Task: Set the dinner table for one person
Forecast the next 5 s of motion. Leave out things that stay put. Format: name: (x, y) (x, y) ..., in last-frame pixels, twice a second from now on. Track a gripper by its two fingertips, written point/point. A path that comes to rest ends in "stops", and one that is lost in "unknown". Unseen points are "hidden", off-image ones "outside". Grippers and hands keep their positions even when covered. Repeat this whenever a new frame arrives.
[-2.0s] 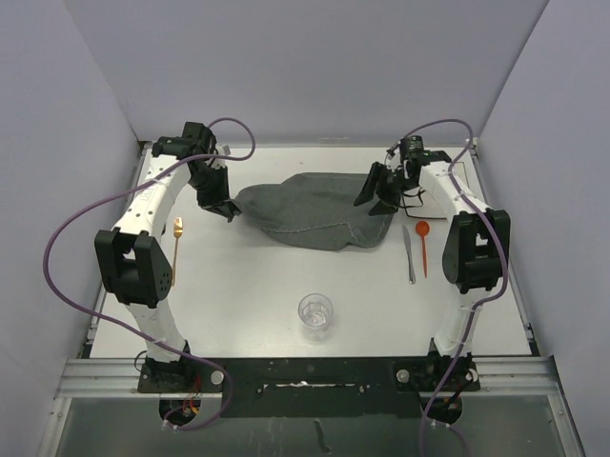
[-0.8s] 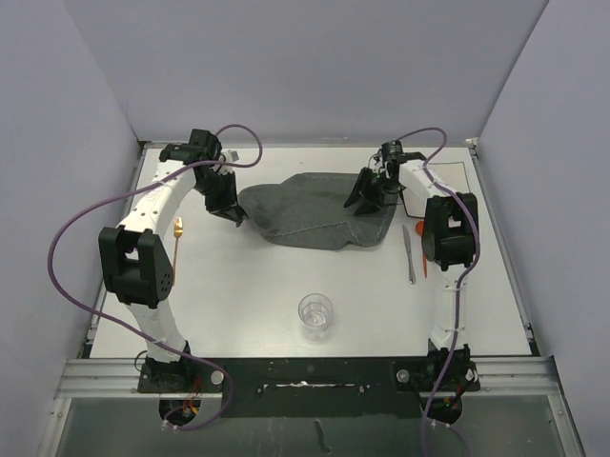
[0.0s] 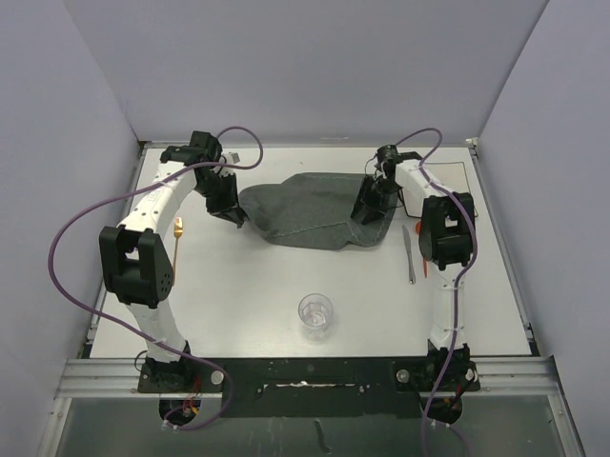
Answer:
robot's right gripper: (352, 217)/(362, 222) (351, 223)/(353, 224) (352, 223)/(354, 223) (354, 203)/(356, 204) (354, 230)/(358, 232) (351, 227)/(360, 230) (354, 218)/(364, 221) (349, 228)/(359, 231) stops

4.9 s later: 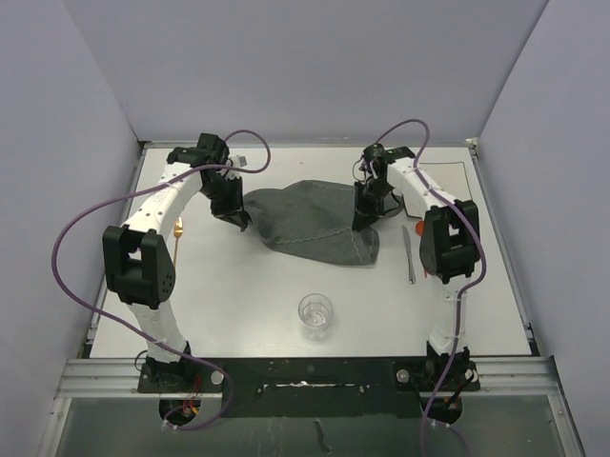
dark grey cloth placemat: (319, 220) (319, 220) (319, 220) (319, 220) (319, 220) (319, 220) (321, 218) (323, 211) (321, 186) (326, 162) (326, 139)
robot's left gripper: (245, 225)/(246, 225) (245, 225)/(246, 225) (245, 225)/(246, 225) (245, 226)/(246, 226) (246, 226)/(247, 226) (245, 226)/(247, 226) (245, 226)/(246, 226) (239, 203)/(241, 203) (224, 162)/(225, 162) (216, 137)/(217, 136) (234, 130)/(235, 129)
robot's right gripper: (353, 229)/(357, 230) (351, 230)/(355, 231) (350, 230)/(360, 232) (351, 234)/(359, 236) (351, 234)/(359, 236) (350, 235)/(357, 237) (354, 236)/(356, 237) (359, 206)/(361, 206) (400, 155)/(402, 156) (429, 111)/(432, 112) (395, 130)/(396, 131)

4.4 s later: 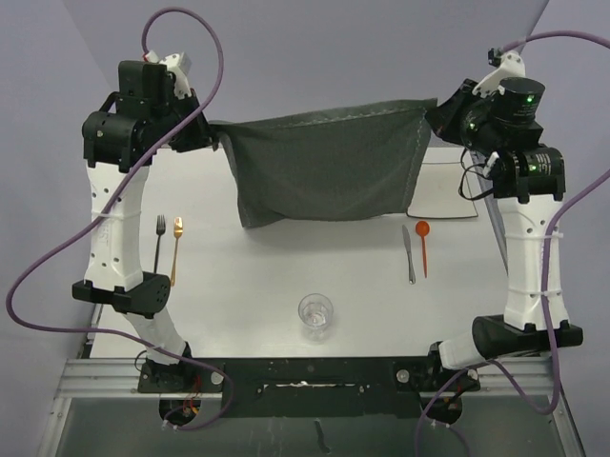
dark grey cloth placemat: (326, 165) (326, 142) (326, 120) (326, 98) (311, 150) (318, 202) (313, 224) (312, 230) (310, 228) (308, 224) (306, 220)
robot's left gripper: (215, 139)/(217, 138) (231, 131)/(233, 131) (233, 77)/(234, 76) (225, 54)/(225, 54) (196, 139)/(196, 138) (220, 206)/(220, 206) (222, 242)/(223, 240) (226, 254)/(229, 250) (250, 232)/(251, 231) (254, 220)/(255, 220) (255, 210)/(256, 209)
robot's right gripper: (429, 114)/(431, 115) (398, 128)/(399, 129) (410, 54)/(411, 54) (421, 54)/(421, 54) (397, 133)/(396, 135) (410, 188)/(410, 190) (382, 257)/(383, 259) (380, 262)/(390, 274) (394, 215)/(395, 216) (368, 225)/(369, 226) (362, 212)/(364, 213)

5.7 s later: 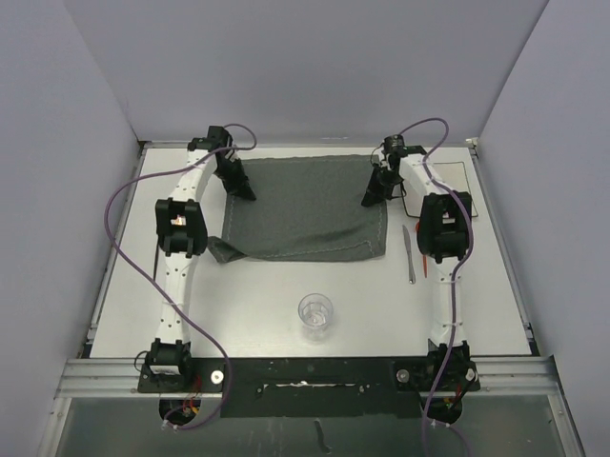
robot's left gripper: (254, 198)/(254, 198) (255, 192)/(256, 192) (255, 189)/(256, 188) (252, 182)/(253, 180) (300, 211)/(301, 211) (313, 229)/(314, 229) (313, 232)/(314, 232) stops
robot's right gripper: (364, 204)/(366, 205) (365, 199)/(367, 200) (364, 197)/(366, 198) (371, 169)/(380, 174) (365, 237)/(375, 241) (367, 243)/(376, 246) (372, 240)/(381, 242) (370, 233)/(379, 234) (366, 237)/(368, 237) (371, 243)/(373, 244) (384, 270)/(387, 270)

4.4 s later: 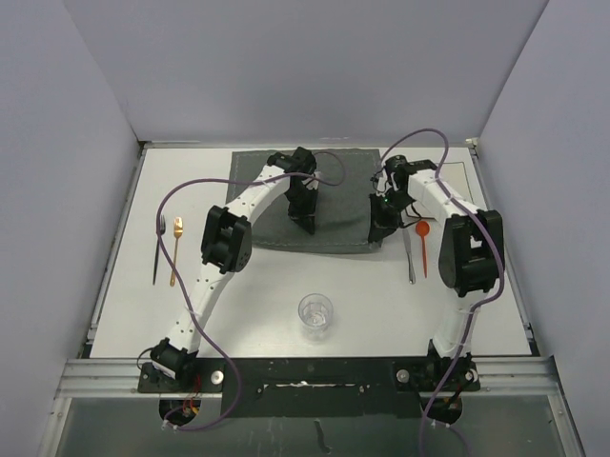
dark grey cloth placemat: (304, 201) (306, 208) (309, 216) (309, 216) (306, 223) (305, 224) (305, 226) (304, 229) (300, 229) stops
robot's left gripper: (312, 232)/(313, 232) (312, 234)/(313, 234) (311, 235)/(312, 235) (311, 234)/(312, 234) (277, 197)/(279, 196) (258, 203)/(259, 202) (251, 220)/(252, 220) (248, 223)/(249, 223) (244, 221)/(247, 220) (242, 215)/(258, 212) (245, 179)/(264, 174)
robot's right gripper: (370, 241)/(372, 242) (383, 268)/(385, 268) (379, 273)/(390, 274) (365, 230)/(375, 231) (359, 218)/(367, 219) (368, 214)/(376, 215) (370, 212)/(378, 213) (372, 209)/(379, 210) (364, 202)/(372, 203) (364, 187)/(373, 188) (369, 199)/(379, 201)

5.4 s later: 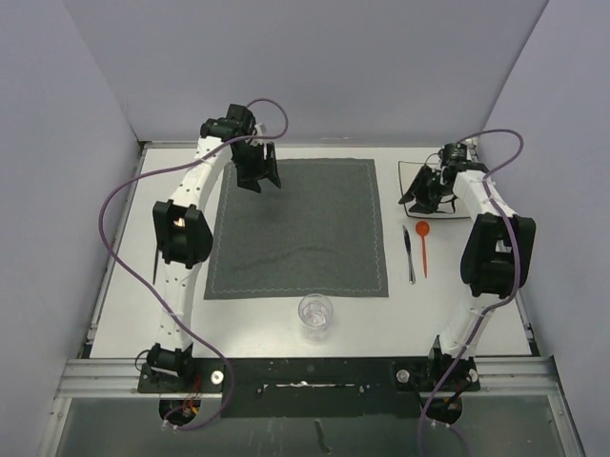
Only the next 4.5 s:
square white plate: (437, 189) (437, 189) (437, 189) (437, 189) (437, 189) (435, 187) (432, 184) (429, 181) (424, 183) (424, 185)
robot's left gripper: (261, 190)/(279, 186) (250, 207)/(277, 204) (233, 174)/(264, 172) (224, 184)/(256, 182) stops
robot's right gripper: (400, 203)/(409, 210) (414, 192)/(437, 212) (441, 214)/(451, 241) (443, 215)/(446, 242) (449, 204)/(449, 228) (447, 192)/(447, 214) (442, 207)/(442, 209) (440, 206)/(440, 208) stops

